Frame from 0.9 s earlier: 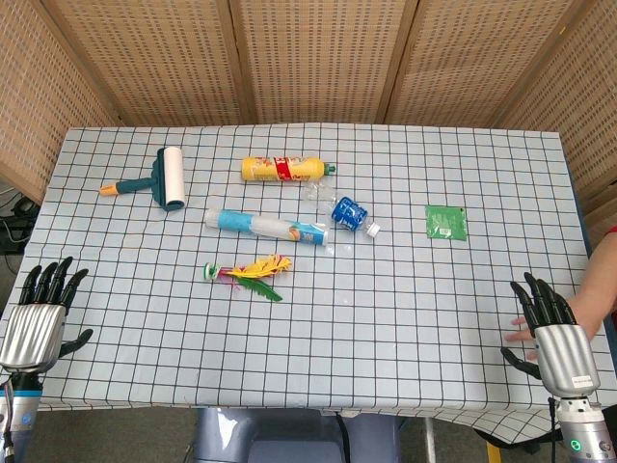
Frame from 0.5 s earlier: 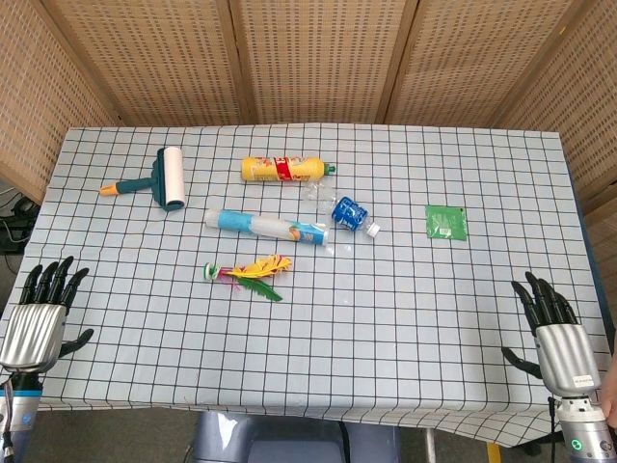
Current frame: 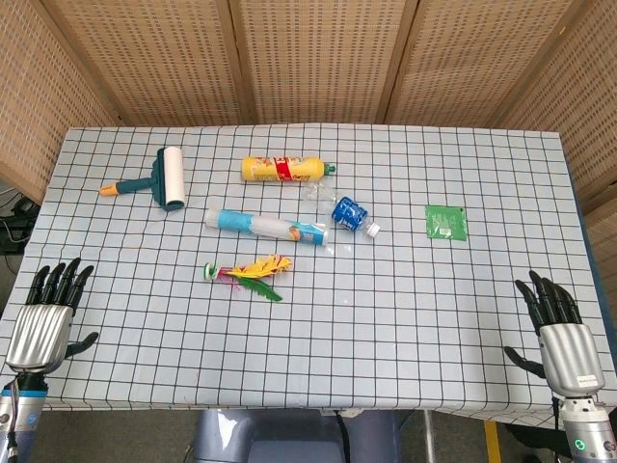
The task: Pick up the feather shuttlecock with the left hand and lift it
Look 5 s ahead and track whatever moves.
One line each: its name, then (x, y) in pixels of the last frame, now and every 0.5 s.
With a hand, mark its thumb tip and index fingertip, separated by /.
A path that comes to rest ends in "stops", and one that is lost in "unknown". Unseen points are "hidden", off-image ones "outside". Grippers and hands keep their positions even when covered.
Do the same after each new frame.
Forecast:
colorful feather shuttlecock: (248, 275) (248, 275) (248, 275) (248, 275) (248, 275) (248, 276) (248, 274) (247, 270) (241, 271) (228, 284) (212, 290)
left robot hand: (96, 334)/(93, 267) (113, 323)/(115, 260) (187, 290)/(197, 246) (239, 282)/(250, 245) (254, 279)/(264, 254) (253, 278)/(262, 259) (250, 275)/(258, 258) (246, 271)/(252, 257) (238, 272)/(240, 264) (228, 287)/(228, 277) (209, 297)/(209, 286)
right robot hand: (505, 348)/(517, 282) (506, 348)/(519, 282) (514, 344)/(531, 276) (520, 340)/(540, 273) (522, 340)/(542, 272) (522, 340)/(544, 271) (524, 339)/(548, 270) (523, 339)/(548, 270) (520, 341)/(542, 273) stops

